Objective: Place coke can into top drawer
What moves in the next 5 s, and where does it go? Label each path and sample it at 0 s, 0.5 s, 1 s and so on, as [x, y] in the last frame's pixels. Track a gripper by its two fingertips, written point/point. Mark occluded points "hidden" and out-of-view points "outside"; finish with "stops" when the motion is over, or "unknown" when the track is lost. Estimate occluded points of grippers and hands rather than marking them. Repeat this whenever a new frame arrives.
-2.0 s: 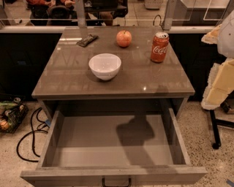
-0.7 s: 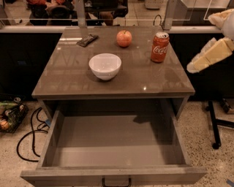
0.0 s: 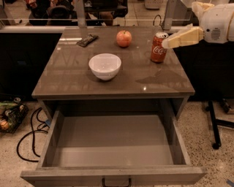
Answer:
red coke can: [159, 47] [159, 47] [159, 47] [159, 47] [159, 47] [159, 48] [156, 48] [155, 48] [155, 48] [158, 48] [163, 57]
robot gripper with yellow fingers: [163, 45]/[193, 5] [161, 45]/[190, 9] [153, 46]/[182, 22] [147, 50]/[171, 30] [144, 55]/[166, 34] [144, 54]/[161, 39] [146, 51]/[154, 43] [146, 51]/[153, 43] [146, 51]/[152, 43] [149, 52]/[155, 42] [152, 63]/[159, 51]

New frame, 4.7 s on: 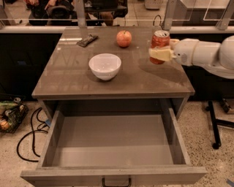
red coke can: [159, 47] [165, 62] [163, 84] [158, 108] [141, 122] [134, 120] [130, 119] [124, 121] [118, 126] [116, 130] [117, 130]
robot gripper with yellow fingers: [150, 52]/[156, 42] [153, 68]/[161, 56] [151, 92]/[158, 77] [146, 118]/[153, 100] [132, 132]/[137, 114] [125, 129]/[130, 113] [121, 128]/[126, 112] [116, 129]/[121, 114] [110, 135]/[115, 120] [108, 138]/[113, 123] [109, 138]/[113, 123]

